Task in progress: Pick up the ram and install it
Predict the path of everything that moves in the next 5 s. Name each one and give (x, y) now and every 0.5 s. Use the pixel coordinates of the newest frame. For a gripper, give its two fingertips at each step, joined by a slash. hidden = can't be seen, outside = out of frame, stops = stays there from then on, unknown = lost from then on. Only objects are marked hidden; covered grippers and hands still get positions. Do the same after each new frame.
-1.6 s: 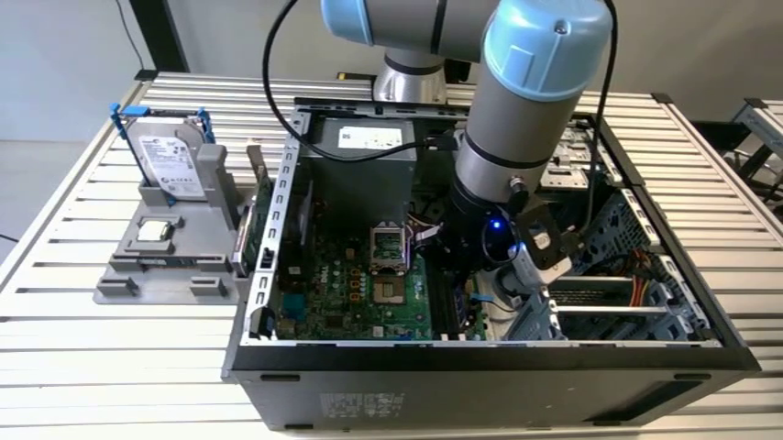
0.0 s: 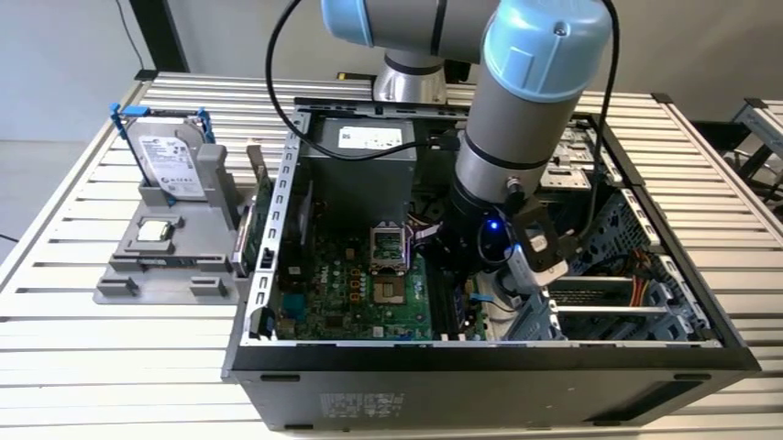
gripper: (456, 284)/(456, 284) (456, 284)/(456, 284) (455, 285)/(455, 285) (455, 286)/(455, 286) (455, 286)/(455, 286) (490, 282)/(423, 279) (493, 275)/(425, 272) (498, 265)/(427, 261) (499, 262)/(428, 259) (461, 267)/(461, 267) (461, 267)/(461, 267)

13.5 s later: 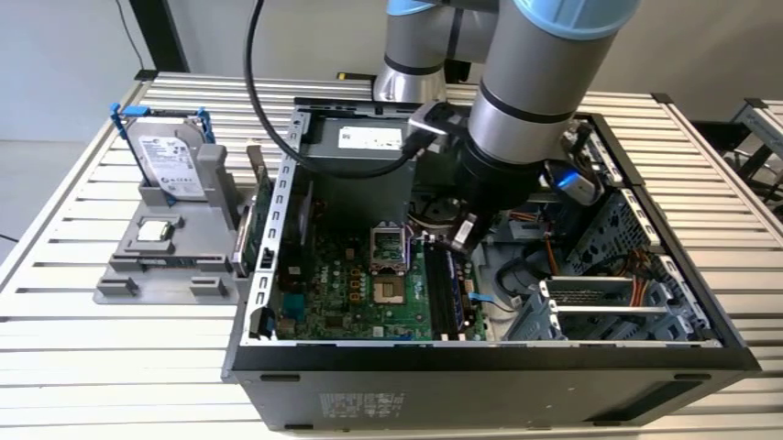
gripper: (461, 257)/(461, 257) (462, 257)/(462, 257) (461, 258)/(461, 258) (461, 258)/(461, 258) (461, 258)/(461, 258) (462, 259)/(462, 259) (462, 261)/(462, 261) (460, 265)/(460, 265) (460, 266)/(460, 266) (459, 271)/(459, 271) (458, 275)/(458, 275)

